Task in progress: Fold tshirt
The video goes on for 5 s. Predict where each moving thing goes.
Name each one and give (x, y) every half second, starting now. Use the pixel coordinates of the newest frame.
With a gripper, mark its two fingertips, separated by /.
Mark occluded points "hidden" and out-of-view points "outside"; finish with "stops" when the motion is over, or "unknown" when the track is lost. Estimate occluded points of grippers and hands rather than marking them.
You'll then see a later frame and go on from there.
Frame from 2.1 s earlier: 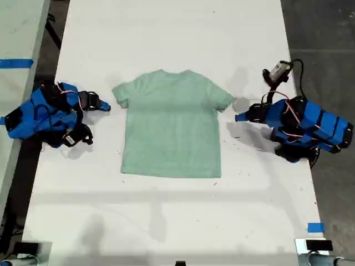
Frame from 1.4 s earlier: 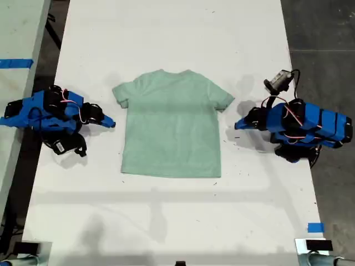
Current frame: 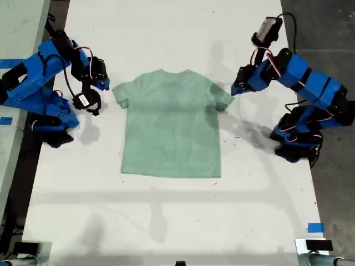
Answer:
left gripper: (107, 89)/(103, 90) (115, 86)/(106, 86) (119, 87)/(107, 86) (120, 88)/(108, 87) (120, 88)/(108, 88) (121, 89)/(109, 88) (122, 90)/(110, 89) (128, 87)/(112, 87) (134, 84)/(114, 85) (139, 82)/(116, 84) (142, 87)/(124, 90)
right gripper: (232, 93)/(234, 94) (225, 89)/(232, 90) (215, 86)/(230, 88) (216, 96)/(232, 95) (222, 95)/(226, 95) (215, 88)/(218, 88) (207, 80)/(210, 81) (204, 86)/(212, 86) (201, 92)/(214, 92) (200, 97)/(219, 97) (205, 99)/(224, 99)

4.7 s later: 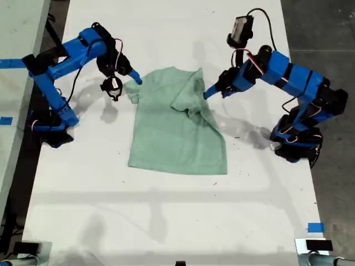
mint green t-shirt: (175, 124) (175, 124) (167, 117) (167, 118) (169, 120) (169, 121) (169, 121) (171, 121) stops
left gripper: (140, 83)/(119, 86) (143, 90)/(126, 92) (129, 89)/(126, 90) (144, 78)/(141, 79) (173, 91)/(156, 91) (169, 103)/(146, 100) (153, 118)/(131, 113) (149, 125)/(128, 120) stops
right gripper: (205, 97)/(223, 98) (206, 100)/(224, 100) (209, 102)/(227, 103) (209, 103)/(226, 104) (208, 105)/(226, 106) (208, 117)/(226, 117) (207, 133)/(225, 131) (210, 140)/(220, 138) (207, 142)/(211, 141) (191, 146)/(197, 145) (181, 148)/(189, 146)

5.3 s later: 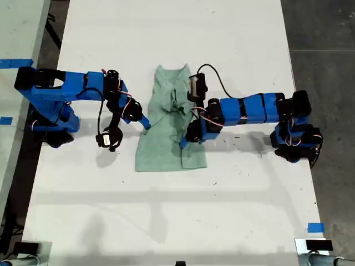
mint green t-shirt: (173, 123) (173, 123) (170, 123) (166, 123) (168, 122) (170, 122) (168, 123) (168, 123) (167, 124) (166, 124) (164, 125)
left gripper: (148, 127)/(128, 123) (149, 138)/(130, 134) (145, 142)/(133, 142) (138, 140)/(136, 140) (156, 138)/(152, 137) (174, 142)/(162, 139) (147, 137)/(143, 137) (146, 136)/(134, 135) (151, 137)/(128, 133) (143, 140)/(125, 136) (128, 143)/(123, 142)
right gripper: (181, 146)/(194, 144) (199, 138)/(215, 136) (204, 137)/(220, 135) (204, 138)/(219, 136) (206, 138)/(221, 136) (207, 139)/(221, 138) stops

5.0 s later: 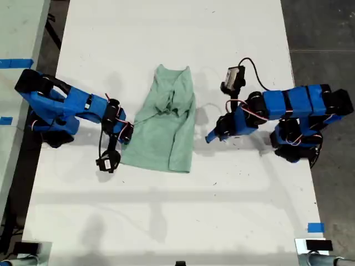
left gripper: (126, 144)/(123, 143) (138, 141)/(121, 139) (142, 144)/(122, 143) (140, 146)/(127, 144) (137, 144)/(133, 144) (149, 147)/(144, 145) (163, 150)/(150, 146) (144, 140)/(128, 136) (136, 139)/(112, 136) (151, 150)/(126, 147) (160, 159)/(139, 155)
right gripper: (207, 141)/(221, 140) (207, 141)/(220, 140) (206, 142)/(220, 141) (206, 143)/(220, 142) (206, 144)/(220, 143) (206, 145)/(220, 143) (206, 145)/(220, 143) (207, 145)/(220, 144) (202, 147)/(216, 145) (184, 153)/(201, 151) (180, 161)/(194, 157)

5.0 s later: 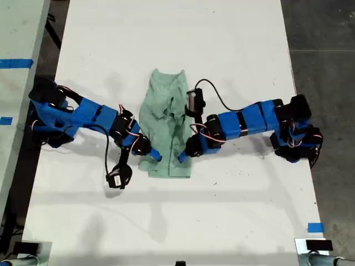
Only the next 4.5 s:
mint green t-shirt: (168, 124) (168, 124) (166, 124) (169, 128) (170, 126) (170, 112) (169, 98) stops
left gripper: (160, 159)/(139, 155) (158, 161)/(143, 158) (151, 160)/(148, 159) (155, 161)/(152, 160) (155, 145)/(148, 144) (154, 100)/(138, 102) (153, 55)/(127, 60) (140, 75)/(121, 79) (126, 95)/(116, 97) (113, 115)/(110, 116)
right gripper: (180, 160)/(194, 157) (177, 167)/(188, 163) (180, 167)/(184, 166) (186, 168)/(188, 167) (190, 151)/(195, 151) (196, 104)/(206, 108) (201, 58)/(217, 65) (213, 81)/(224, 86) (224, 103)/(231, 106) (235, 125)/(237, 127)

